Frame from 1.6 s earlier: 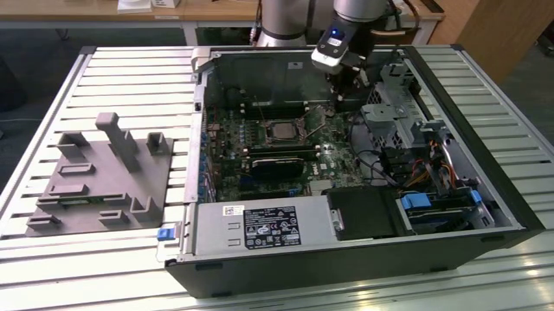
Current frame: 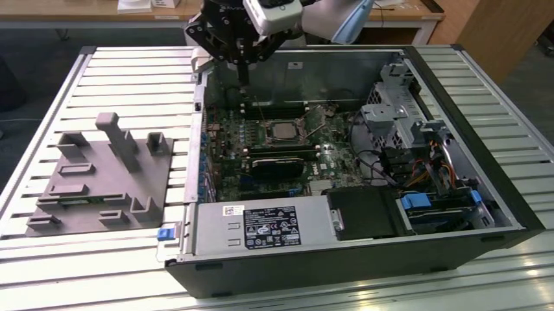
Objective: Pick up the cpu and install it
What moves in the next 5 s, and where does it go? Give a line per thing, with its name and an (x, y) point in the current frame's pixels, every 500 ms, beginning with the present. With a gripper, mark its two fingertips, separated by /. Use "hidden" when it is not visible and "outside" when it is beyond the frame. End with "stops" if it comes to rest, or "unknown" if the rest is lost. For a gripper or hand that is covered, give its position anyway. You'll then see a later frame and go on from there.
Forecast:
gripper: (245, 93)/(244, 93) (254, 92)/(254, 92) (262, 90)/(261, 90) (262, 92)/(262, 92) (265, 93)/(264, 93) (277, 94)/(277, 94) (283, 96)/(282, 96) (283, 97)/(282, 97) (284, 98)/(284, 98) (289, 99)/(288, 99) (290, 100)/(290, 100)

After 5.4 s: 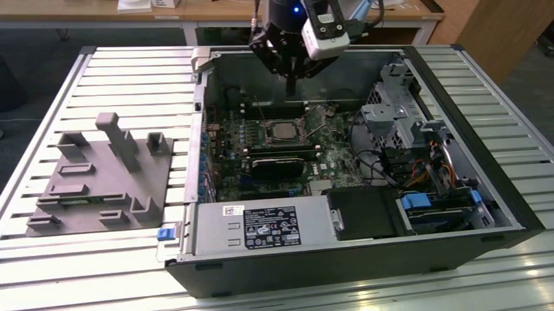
gripper: (290, 101)/(290, 101) (291, 103)/(291, 103) (298, 102)/(297, 102) (303, 102)/(303, 102) (304, 105)/(303, 105) (305, 108)/(304, 108) (312, 108)/(312, 108) stops

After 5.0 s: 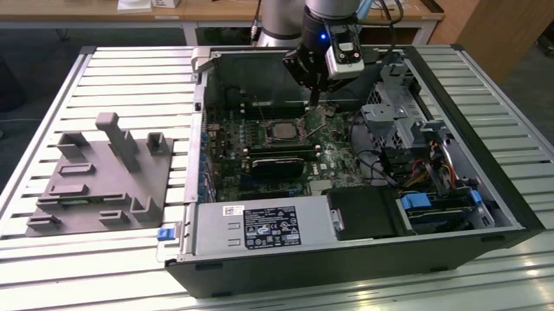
gripper: (313, 109)/(313, 109) (314, 110)/(314, 110) (316, 110)/(316, 110) (318, 110)/(318, 110) (320, 110)/(319, 110) (322, 111)/(321, 111) (324, 111)/(324, 111) (325, 112)/(325, 112) (326, 112)/(325, 112) stops

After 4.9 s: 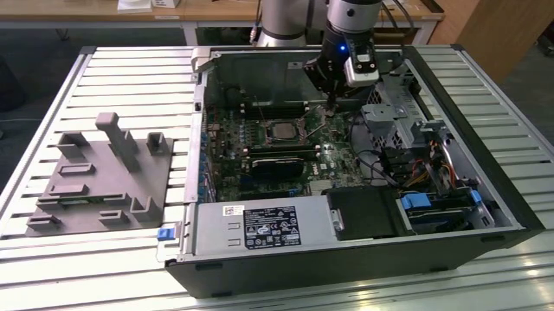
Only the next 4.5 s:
metal CPU socket cover plate: (315, 120) (315, 120) (314, 120) (312, 119) (311, 119) (306, 120) (300, 123) (294, 126) (288, 129) (285, 130)
gripper: (329, 112)/(329, 112) (331, 113)/(331, 113) (332, 117)/(331, 117) (328, 118)/(328, 118) (324, 117)/(324, 117) (321, 116)/(320, 116) (315, 115)/(315, 115) (309, 116)/(309, 116) (304, 116)/(304, 116) (302, 117)/(302, 117)

